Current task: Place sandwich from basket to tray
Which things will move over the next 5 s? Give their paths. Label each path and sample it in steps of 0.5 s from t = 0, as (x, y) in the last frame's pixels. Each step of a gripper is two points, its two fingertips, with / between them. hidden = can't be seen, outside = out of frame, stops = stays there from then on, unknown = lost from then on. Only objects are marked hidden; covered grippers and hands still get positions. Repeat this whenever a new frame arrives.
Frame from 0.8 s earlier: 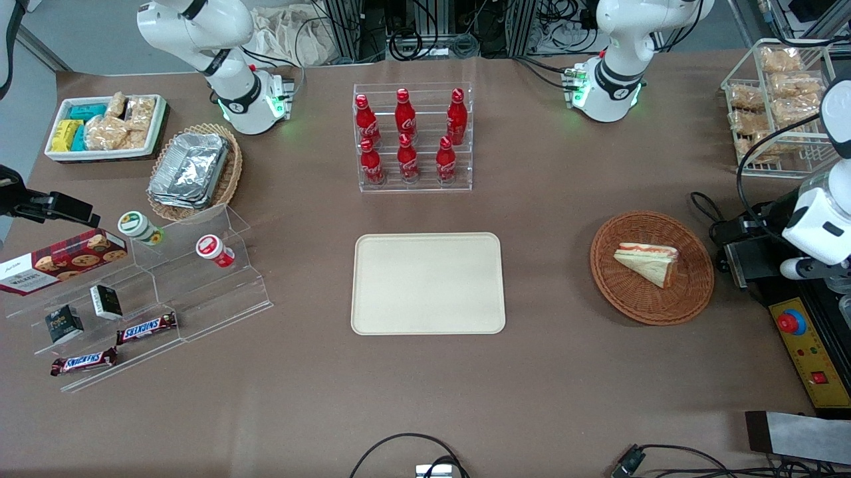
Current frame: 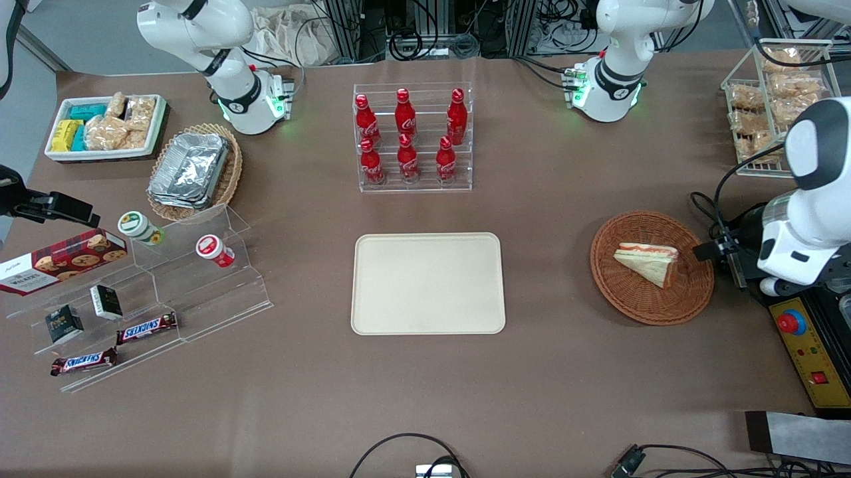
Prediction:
wrapped triangular sandwich: (649, 262) (649, 262) (649, 262) (649, 262) (649, 262) (649, 258) (650, 256) (633, 259) (503, 264) hidden hidden
gripper: (698, 251)/(740, 235) (671, 266)/(704, 246) (668, 271)/(697, 251) (662, 268)/(690, 248) (655, 268)/(681, 249) (651, 263)/(669, 249) (660, 260)/(668, 254) (637, 261)/(645, 258) (501, 273)/(510, 271) (475, 281)/(482, 281) (476, 284)/(484, 285)

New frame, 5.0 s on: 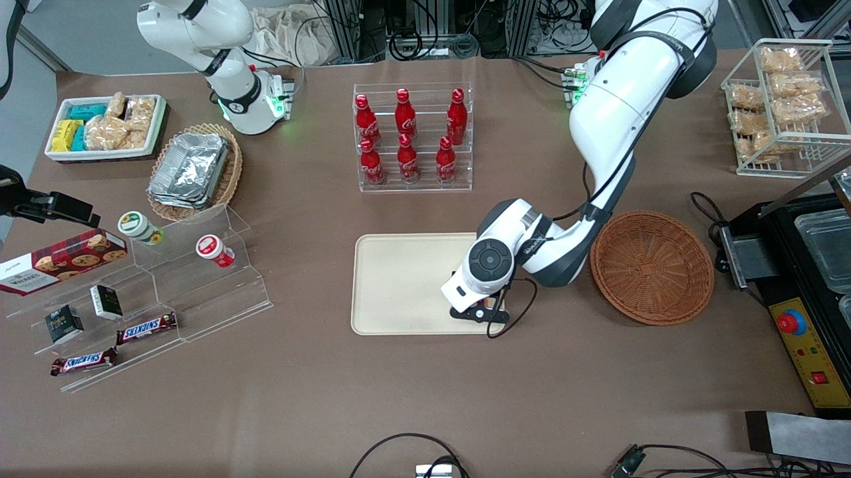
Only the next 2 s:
gripper: (476, 285)/(484, 285) (481, 275)/(512, 275) (528, 263)/(568, 257) (583, 259)/(625, 247) (649, 261)/(697, 250)

